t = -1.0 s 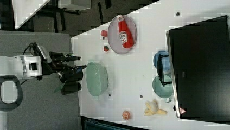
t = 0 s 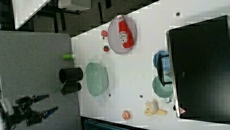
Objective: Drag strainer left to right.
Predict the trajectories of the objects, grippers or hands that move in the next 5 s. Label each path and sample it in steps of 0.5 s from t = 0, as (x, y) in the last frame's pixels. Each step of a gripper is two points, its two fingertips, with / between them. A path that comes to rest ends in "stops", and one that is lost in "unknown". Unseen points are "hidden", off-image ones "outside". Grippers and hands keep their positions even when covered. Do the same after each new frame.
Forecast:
green oval strainer: (97, 79) (97, 79) (97, 79) (97, 79) (98, 80) (100, 80) (104, 79) (109, 78) (116, 77) (123, 76) (132, 75)
black robot gripper: (49, 96)/(58, 107) (65, 90)/(71, 102) (81, 85)/(85, 97) (97, 80)/(99, 91) (99, 76)/(102, 89) (102, 73)/(105, 87) (108, 72)/(111, 87) (114, 71)/(116, 86) (121, 69)/(122, 85) (130, 68)/(130, 85) (140, 67)/(140, 85)

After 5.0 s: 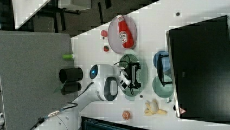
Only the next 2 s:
green oval strainer: (133, 75) (137, 76) stops
black robot gripper: (141, 66)/(141, 85) (146, 66)/(146, 85) (130, 68)/(132, 86) (105, 71)/(110, 88) (92, 73)/(98, 89)

